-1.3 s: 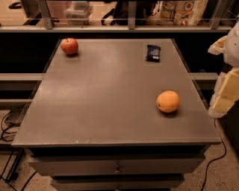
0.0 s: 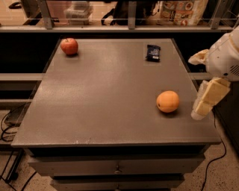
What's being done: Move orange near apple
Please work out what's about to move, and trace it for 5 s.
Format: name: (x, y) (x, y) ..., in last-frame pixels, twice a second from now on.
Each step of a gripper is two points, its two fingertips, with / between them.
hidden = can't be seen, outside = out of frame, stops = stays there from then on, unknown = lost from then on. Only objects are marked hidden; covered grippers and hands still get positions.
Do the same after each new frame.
orange: (168, 101) (168, 101) (168, 101) (167, 99) (162, 83) (158, 69) (154, 69) (132, 66) (116, 62) (113, 62) (105, 58)
robot gripper: (189, 61)/(196, 117) (176, 72)/(182, 122) (167, 84)/(172, 119) (163, 89)/(165, 111) (158, 73)/(159, 94) (154, 58)/(155, 81) (150, 60)/(150, 81) (129, 59)/(128, 76) (114, 56)/(112, 71) (111, 56)/(109, 70) (103, 53)/(100, 66)

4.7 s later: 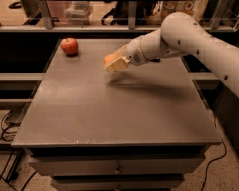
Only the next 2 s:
orange: (112, 62) (101, 56) (93, 52) (87, 49) (83, 47)
robot gripper: (110, 56)/(108, 70) (99, 52)/(96, 64) (91, 48)/(88, 59) (85, 44)/(82, 55) (81, 43)/(77, 53)

